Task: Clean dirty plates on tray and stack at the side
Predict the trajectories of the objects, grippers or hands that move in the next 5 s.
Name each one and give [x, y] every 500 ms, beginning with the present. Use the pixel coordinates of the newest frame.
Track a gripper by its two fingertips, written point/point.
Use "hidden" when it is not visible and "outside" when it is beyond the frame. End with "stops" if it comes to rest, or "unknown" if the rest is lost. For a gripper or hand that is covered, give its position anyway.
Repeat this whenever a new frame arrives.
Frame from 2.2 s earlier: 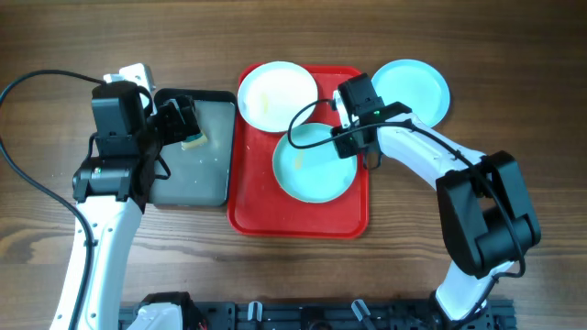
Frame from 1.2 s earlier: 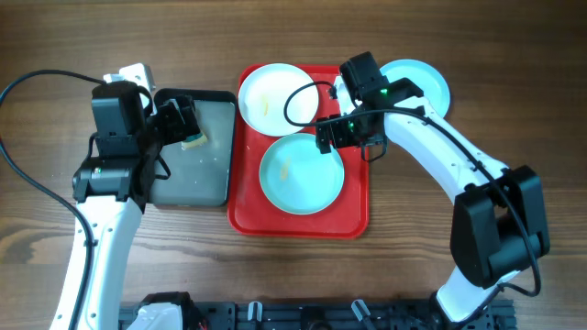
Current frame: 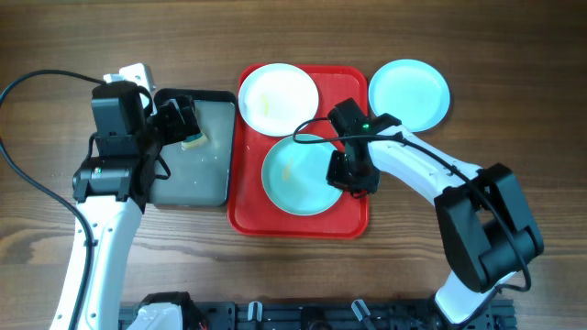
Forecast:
green and yellow sponge: [192, 130] [192, 130] hidden [192, 130] [192, 130] [192, 130] [192, 130] [192, 130] [191, 131] [187, 131] [180, 109]
robot's left gripper: [144, 113]/[190, 103] [144, 113]/[190, 103] [144, 112]/[191, 101] [179, 129]/[220, 121] [170, 139]/[197, 125] [168, 133]/[189, 123] [176, 139]/[194, 132] [181, 136]/[190, 133] [186, 139]/[186, 139] [178, 133]/[178, 132] [176, 110]/[176, 110]
robot's right gripper: [341, 188]/[342, 188] [335, 170]/[335, 170] [336, 174]/[337, 174] [336, 174]/[337, 174] [336, 173]/[338, 173] [334, 171]/[337, 171] [334, 171]/[337, 171] [334, 171]/[337, 171] [330, 171]/[341, 171] [324, 162]/[347, 161] [327, 132]/[367, 130]

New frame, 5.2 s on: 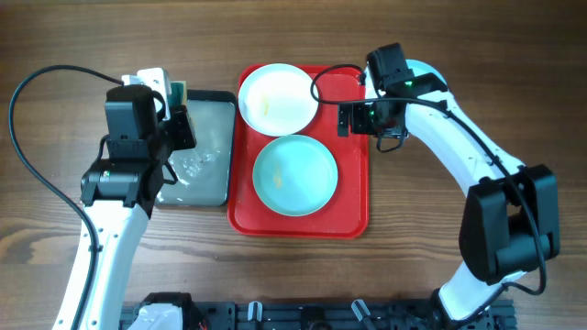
green and yellow sponge: [178, 100] [182, 105] [182, 116] [182, 116] [182, 116] [182, 116] [183, 114] [194, 109] [234, 129] [263, 151] [272, 165]
robot's left gripper: [177, 112]/[177, 112] [180, 116]/[180, 116] [184, 130]/[184, 130] [183, 130]/[183, 130] [183, 130]/[184, 130] [183, 130]/[184, 130] [181, 126]/[181, 126] [187, 126]/[188, 126] [217, 126]/[217, 126] [275, 156]/[275, 156] [271, 172]/[272, 172]
robot's right gripper: [339, 127]/[379, 128] [340, 131]/[380, 132] [345, 140]/[371, 142] [334, 153]/[344, 152] [335, 173]/[344, 173] [334, 170]/[338, 170] [333, 170]/[333, 171] stops

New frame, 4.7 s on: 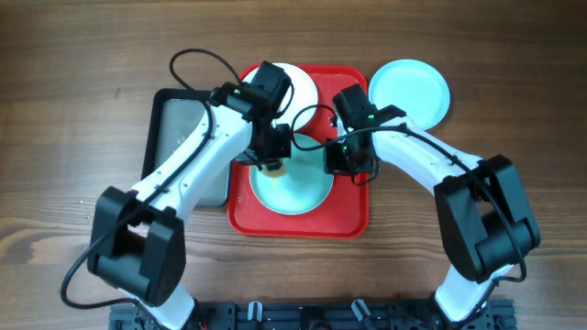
green and yellow sponge: [272, 160] [272, 169] [272, 177] [278, 180] [294, 179] [297, 179] [280, 179] [268, 183] [266, 184] [284, 184] [299, 178]
robot's left gripper: [274, 159]/[274, 159] [270, 178]/[270, 178] [270, 183]/[270, 183] [275, 183]/[275, 183] [300, 178]/[301, 178] [310, 169]/[310, 169] [276, 179]/[276, 179] [258, 182]/[258, 182] [261, 186]/[261, 186] [288, 183]/[288, 183] [305, 186]/[305, 186]

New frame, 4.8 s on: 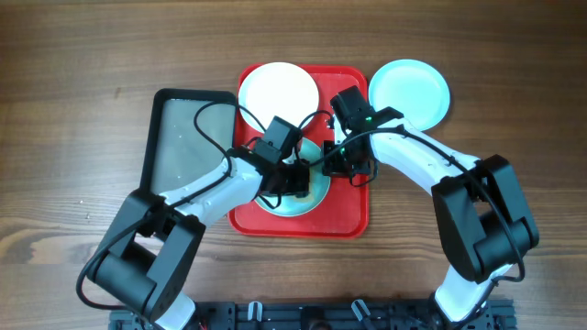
teal plate: [289, 175] [285, 176] [285, 176] [285, 176] [285, 176] [286, 177] [287, 174] [286, 166] [242, 131] [194, 114] [196, 105]
green and yellow sponge: [301, 186] [276, 161] [194, 125] [194, 130] [194, 135] [194, 138] [193, 137] [193, 136] [193, 136] hidden [193, 136]
robot's left gripper: [303, 186]/[303, 186] [274, 154]/[275, 154] [184, 128]/[184, 128] [188, 136]/[189, 136] [169, 137]/[209, 136] [169, 137]/[209, 136] [168, 126]/[208, 125] [140, 75]/[189, 74] [98, 70]/[149, 62] stops
robot's right gripper: [327, 172]/[327, 172] [324, 173]/[324, 173] [324, 173]/[324, 173] [324, 173]/[324, 173] [324, 173]/[324, 173] [325, 174]/[325, 174] [328, 173]/[329, 173] [330, 166]/[330, 166] [292, 128]/[293, 128] [235, 108]/[236, 108] [232, 79]/[233, 78]

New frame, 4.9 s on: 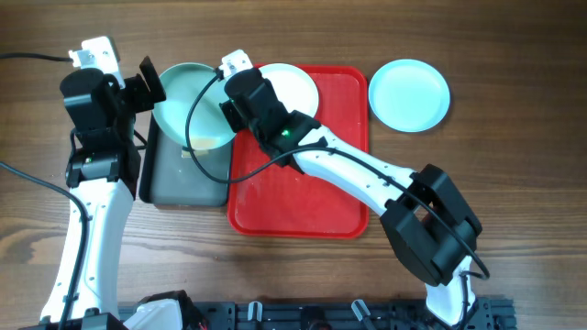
teal plate: [196, 106] [196, 100] [192, 100] [188, 111] [185, 115] [188, 130] [194, 148] [218, 137] [296, 85] [394, 87] [414, 88]
robot's right gripper: [234, 86]/[234, 86] [224, 74]/[225, 74] [210, 70]/[210, 70] [195, 81]/[195, 81] [196, 82]/[196, 81] [208, 93]/[208, 93] [224, 118]/[225, 118] [246, 114]/[246, 114] [347, 74]/[347, 74] [457, 89]/[457, 89] [459, 91]/[459, 92]

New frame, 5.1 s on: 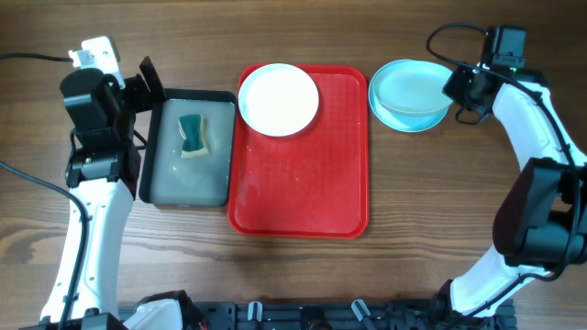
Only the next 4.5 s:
white plate: [278, 100] [278, 100] [278, 100] [278, 100] [278, 101] [279, 109] [280, 115] [280, 118] [283, 126] [288, 138]
robot's right gripper: [457, 92]/[458, 93] [434, 89]/[450, 99] [337, 89]/[355, 91] [308, 97]/[327, 97] [307, 98]/[324, 97] [314, 102]/[314, 102] [317, 115]/[318, 115] [317, 117]/[318, 117] [318, 122]/[319, 122] [325, 139]/[325, 139]

